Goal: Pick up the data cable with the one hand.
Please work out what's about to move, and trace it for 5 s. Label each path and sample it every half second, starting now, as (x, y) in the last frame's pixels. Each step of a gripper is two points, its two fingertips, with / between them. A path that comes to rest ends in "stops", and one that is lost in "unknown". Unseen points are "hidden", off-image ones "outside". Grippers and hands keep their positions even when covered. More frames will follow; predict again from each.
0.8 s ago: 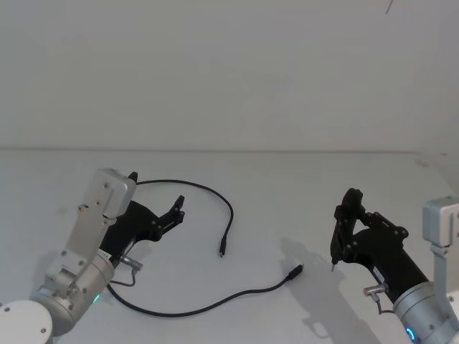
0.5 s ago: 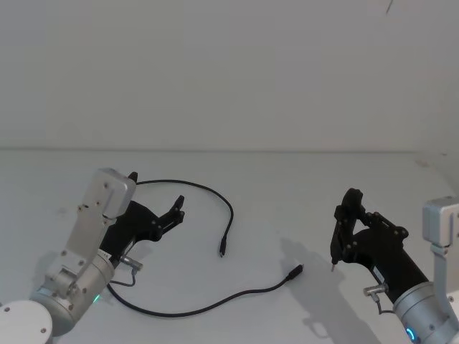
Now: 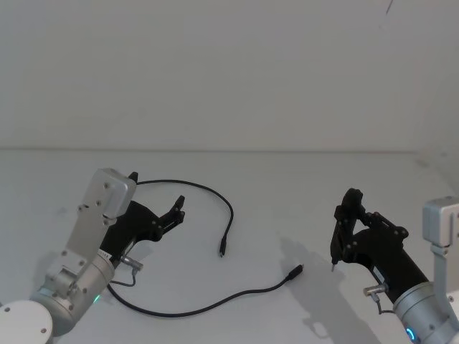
black tester screwdriver: (342, 231) (342, 234) (342, 234) (342, 234) (342, 234) (342, 234) (342, 234) (342, 234) (342, 234) (341, 228) (340, 216)
robot's left gripper: (138, 175)/(183, 200) (139, 175)/(184, 200) (152, 179)/(193, 209) (170, 194)/(204, 231) (199, 228)/(222, 269) (224, 255)/(244, 296) (233, 268)/(255, 307) (236, 277)/(256, 311) (242, 287)/(252, 303) (244, 294)/(245, 296) (244, 288)/(245, 291)
robot's right gripper: (340, 209)/(354, 206) (340, 209)/(354, 206) (340, 209)/(354, 206) (340, 209)/(354, 206) (340, 209)/(354, 206) (340, 209)/(354, 206) (340, 209)/(354, 206) (340, 209)/(354, 206) (340, 209)/(354, 206) (340, 209)/(354, 206) (341, 198)/(355, 195)

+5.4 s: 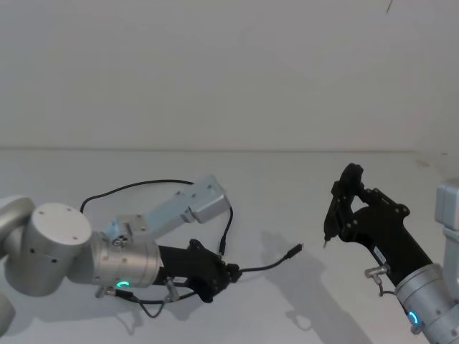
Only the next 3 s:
black tester screwdriver: (339, 207) (332, 191) (323, 184) (316, 181) (315, 184) (314, 186) (313, 187)
robot's left gripper: (238, 270)/(239, 272) (231, 256)/(232, 259) (229, 252)/(230, 255) stops
robot's right gripper: (337, 181)/(351, 178) (332, 164)/(346, 160) (323, 155)/(337, 151) (315, 158)/(329, 153) stops

